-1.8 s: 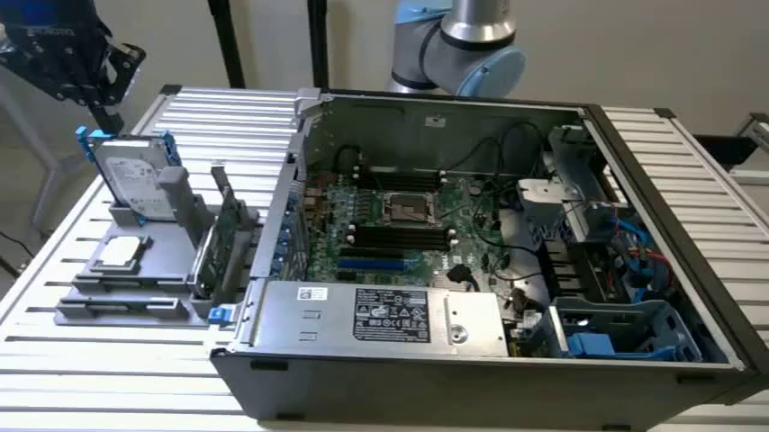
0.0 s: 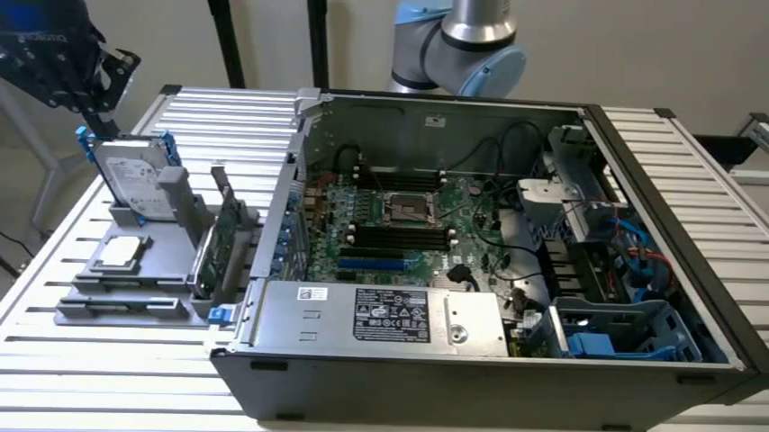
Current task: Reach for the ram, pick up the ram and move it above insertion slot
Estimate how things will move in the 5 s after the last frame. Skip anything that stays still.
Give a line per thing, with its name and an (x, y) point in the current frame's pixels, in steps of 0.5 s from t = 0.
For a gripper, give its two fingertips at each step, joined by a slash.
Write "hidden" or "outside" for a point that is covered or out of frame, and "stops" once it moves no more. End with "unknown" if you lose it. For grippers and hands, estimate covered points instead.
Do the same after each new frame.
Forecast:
gripper: (118, 134)/(117, 134) (109, 148)/(108, 148) (97, 162)/(96, 162) (83, 178)/(83, 178) (71, 193)/(70, 193) (67, 194)/(66, 194) stops

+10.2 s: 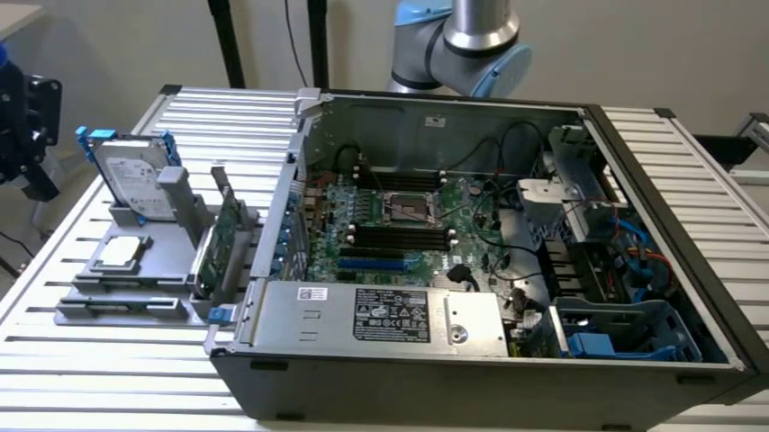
gripper: (57, 199)/(57, 199) (57, 200)/(57, 200) (58, 200)/(58, 201) (60, 201)/(59, 202) (60, 201)/(60, 202) (63, 196)/(58, 208) (69, 192)/(56, 220) (72, 201)/(60, 228) (75, 209)/(63, 237) (78, 218)/(66, 246) (80, 227)/(69, 255)

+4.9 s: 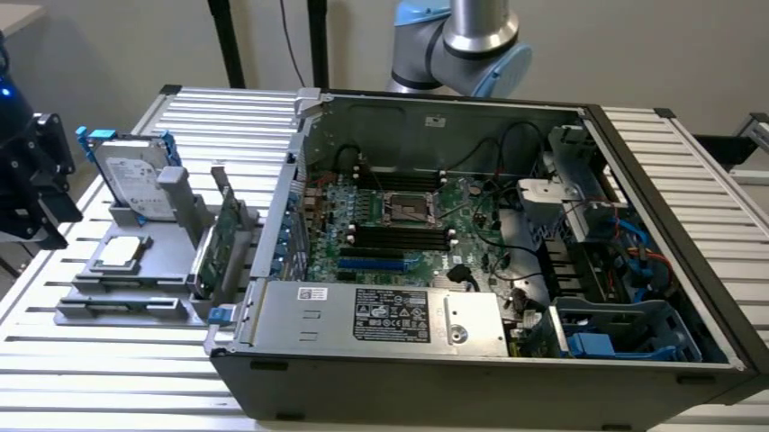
gripper: (80, 225)/(68, 253) (83, 233)/(71, 261) (86, 239)/(76, 267) (90, 245)/(80, 272) (94, 250)/(83, 278) (97, 255)/(87, 283) (100, 261)/(91, 288) (103, 266)/(94, 292) (107, 270)/(98, 297) (110, 275)/(101, 302) (113, 280)/(105, 306)

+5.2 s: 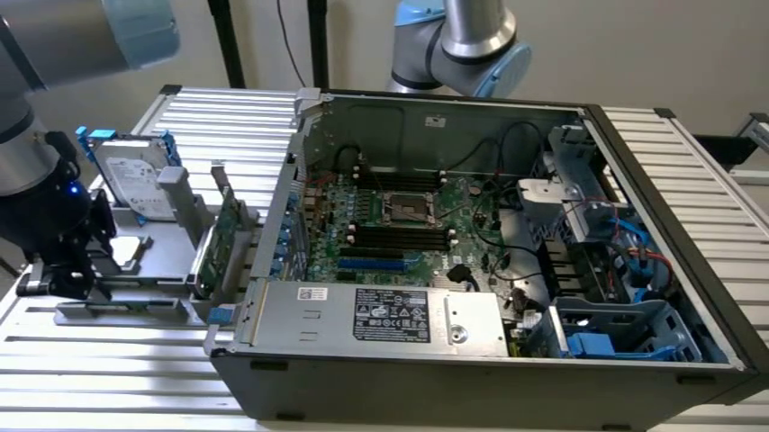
gripper: (114, 281)/(106, 308) (118, 286)/(110, 312) (121, 290)/(114, 316) (124, 294)/(117, 320) (127, 298)/(120, 324) (128, 299)/(121, 325) (129, 300)/(122, 325) (130, 300)/(123, 324) (128, 308)/(126, 315) stops

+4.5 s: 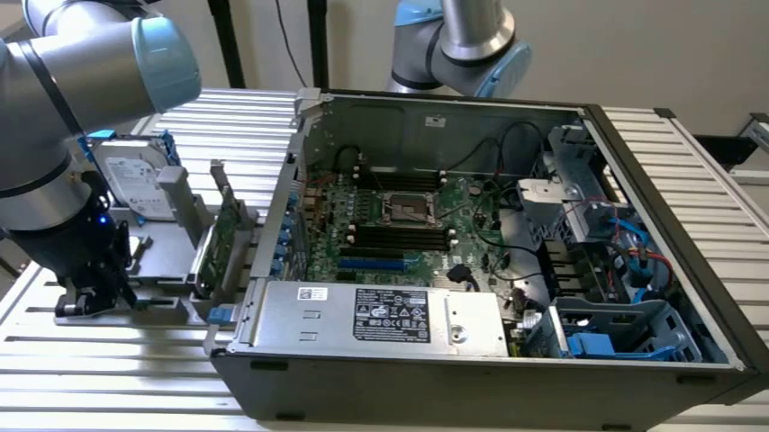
RAM module: (118, 304) (118, 304) (118, 304) (118, 304) (118, 304) (117, 302) (115, 302) (113, 300) (111, 298) (107, 293) (104, 290)
gripper: (127, 310)/(127, 313) (127, 310)/(127, 313) (127, 310)/(127, 313) (127, 310)/(127, 313) (127, 310)/(127, 313) (127, 309)/(126, 312) (126, 308)/(125, 311) (125, 306)/(124, 309) (124, 304)/(123, 307) (122, 302)/(121, 304) (119, 297)/(118, 300)

